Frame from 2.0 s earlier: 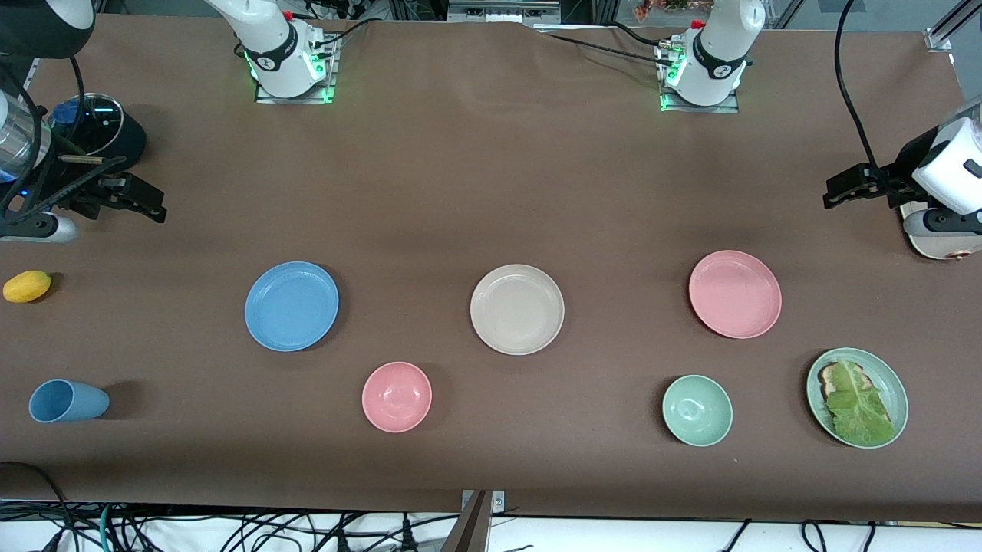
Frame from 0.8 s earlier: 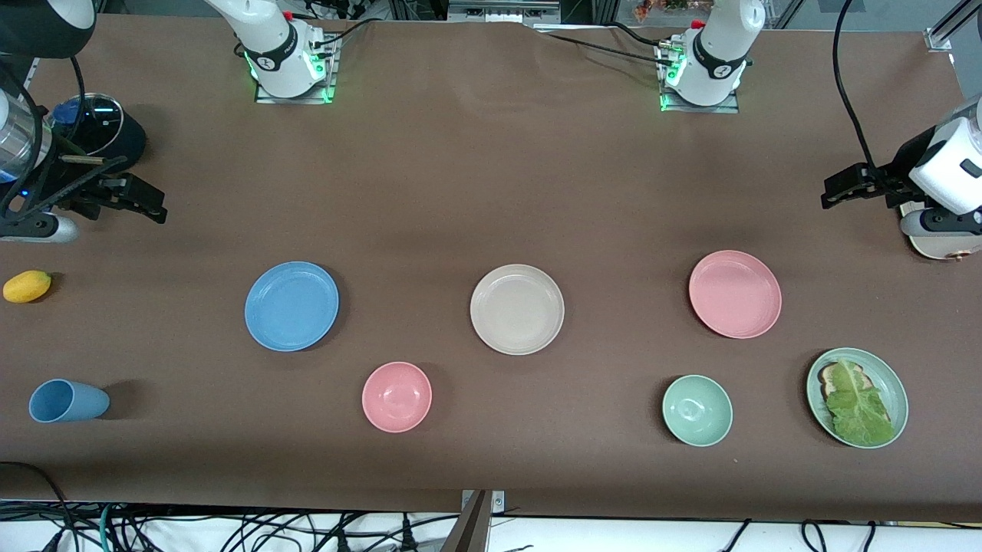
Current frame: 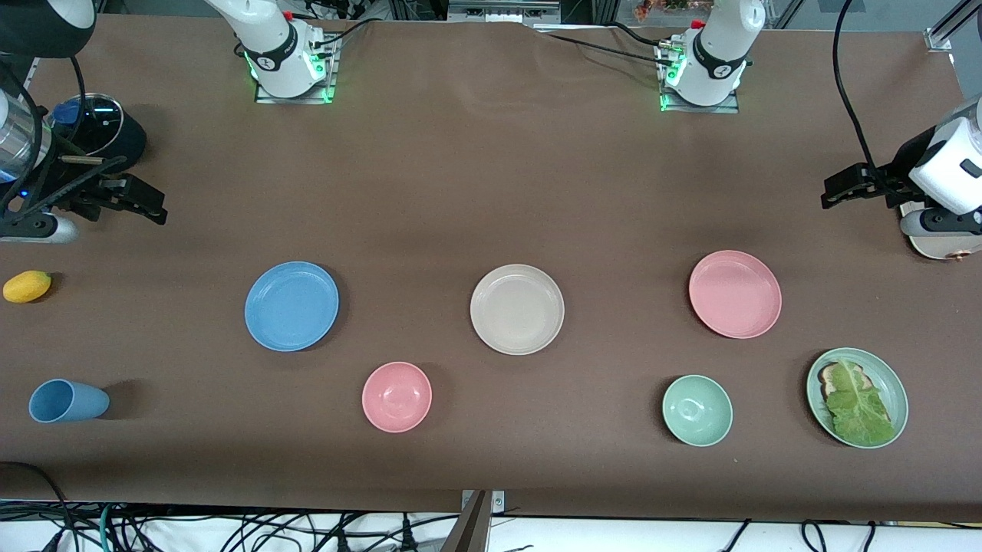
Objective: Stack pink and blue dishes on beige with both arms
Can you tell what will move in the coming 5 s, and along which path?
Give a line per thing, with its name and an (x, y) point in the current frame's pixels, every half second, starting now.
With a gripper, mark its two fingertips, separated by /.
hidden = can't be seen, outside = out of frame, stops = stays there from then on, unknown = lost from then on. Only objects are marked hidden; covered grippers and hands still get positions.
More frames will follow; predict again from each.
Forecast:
robot's left gripper: (825, 202)/(885, 202) (823, 202)/(883, 202) (823, 202)/(883, 202) (823, 202)/(882, 202) (822, 204)/(881, 204) (815, 231)/(872, 230) (795, 258)/(845, 255) (798, 302)/(844, 297) (762, 304)/(803, 302) (767, 298)/(789, 298) (779, 296)/(781, 296)

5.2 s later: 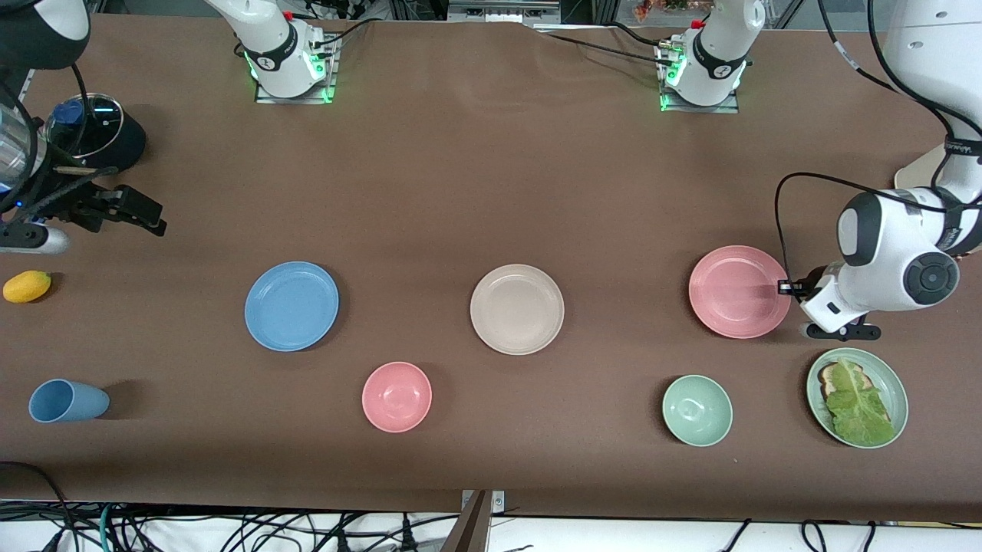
pink plate: (740, 291) (685, 283) (631, 275) (584, 281) (543, 298) (518, 309) stops
blue plate: (292, 305) (292, 305) (292, 305) (292, 305) (292, 305) (292, 305) (290, 306) (286, 309) (301, 309) (368, 302) (448, 296)
robot's left gripper: (787, 290)/(789, 290) (769, 282)/(771, 282) (694, 270)/(696, 270) (611, 278)/(613, 278) (566, 295)/(568, 295) (565, 297)/(567, 297) (563, 301)/(583, 297) (614, 315)/(656, 301) (694, 321)/(737, 308) (740, 312)/(785, 300) (797, 285)/(848, 277)
robot's right gripper: (101, 226)/(160, 230) (118, 249)/(176, 246) (143, 268)/(197, 264) (191, 294)/(238, 291) (217, 298)/(258, 296) (226, 308)/(259, 307) (244, 308)/(249, 308) (240, 310)/(243, 310) (231, 313)/(233, 313) (312, 298)/(314, 298) (421, 281)/(424, 281)

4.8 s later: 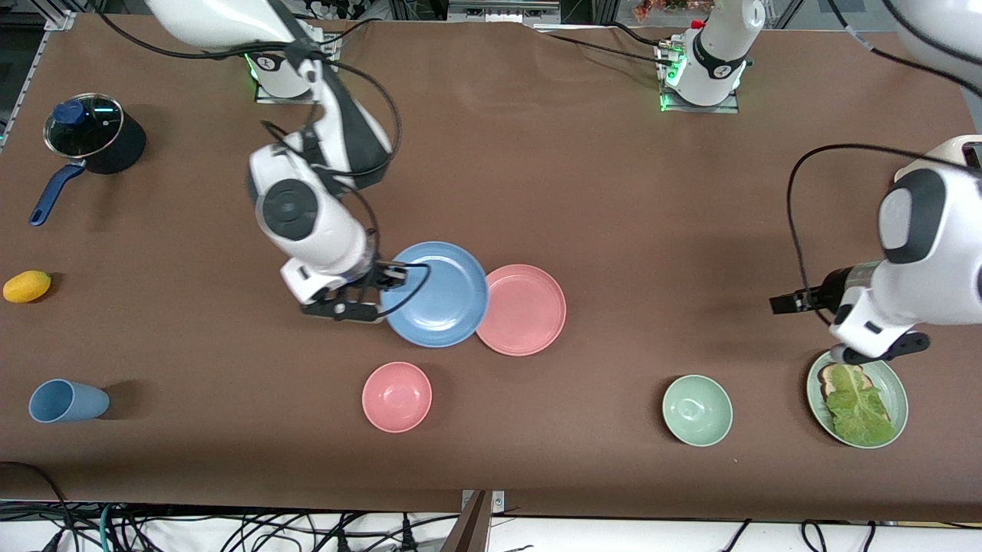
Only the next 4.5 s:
blue plate: (434, 294) (468, 299) (502, 303) (517, 306) stops
robot's left gripper: (775, 302)/(823, 292) (806, 246)/(859, 239) (826, 210)/(883, 204) (832, 210)/(890, 205) (835, 209)/(894, 206) stops
robot's right gripper: (383, 286)/(385, 286) (455, 277)/(457, 278) (472, 282)/(474, 282) (473, 289)/(475, 289) (467, 288)/(482, 294) (434, 290)/(463, 301) (313, 296)/(359, 306) (221, 270)/(273, 278) (157, 233)/(215, 236) (131, 226)/(188, 229)

